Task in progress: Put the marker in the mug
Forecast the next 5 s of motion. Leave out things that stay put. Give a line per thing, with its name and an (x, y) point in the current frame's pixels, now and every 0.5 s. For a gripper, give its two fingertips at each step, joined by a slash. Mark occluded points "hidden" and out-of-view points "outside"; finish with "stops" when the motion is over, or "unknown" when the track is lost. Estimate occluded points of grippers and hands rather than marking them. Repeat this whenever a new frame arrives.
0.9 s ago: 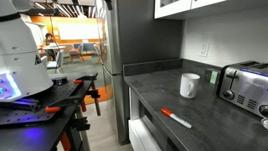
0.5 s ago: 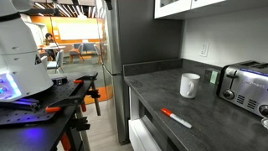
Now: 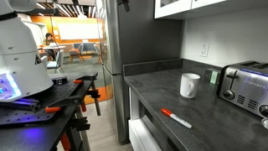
marker with orange-red cap: (176, 118) (176, 118) (176, 118) (176, 118) (176, 118) (176, 118) (176, 118) (176, 118) (177, 118) (180, 110) (185, 98)
gripper: (122, 4)/(128, 11) (148, 36)/(158, 36) (156, 70)/(169, 68) (159, 73)/(171, 71) (160, 84)/(176, 83) (167, 107)/(181, 100) (168, 120)/(184, 113) (173, 127)/(188, 119) (178, 126)/(187, 121) (182, 124)/(186, 122) (193, 106)/(196, 105)

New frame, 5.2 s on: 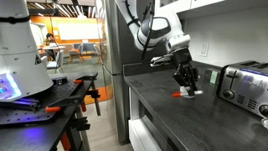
marker with orange-red cap: (187, 94) (195, 88) (202, 82) (208, 77) (210, 74) (211, 71) (210, 69) (208, 66) (201, 70) hidden hidden
gripper: (193, 96)/(196, 94) (191, 77)/(194, 76) (196, 74)/(199, 75) (218, 73)/(220, 73) (217, 69)/(219, 69) (219, 65)/(220, 66) (216, 65)/(217, 65) (214, 61)/(215, 61) (207, 66)/(208, 65) (204, 69)/(207, 67) (211, 63)/(217, 59)

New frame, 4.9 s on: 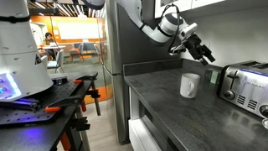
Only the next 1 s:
gripper: (207, 64)/(213, 61) (214, 59)/(221, 55) (196, 56)/(205, 51)

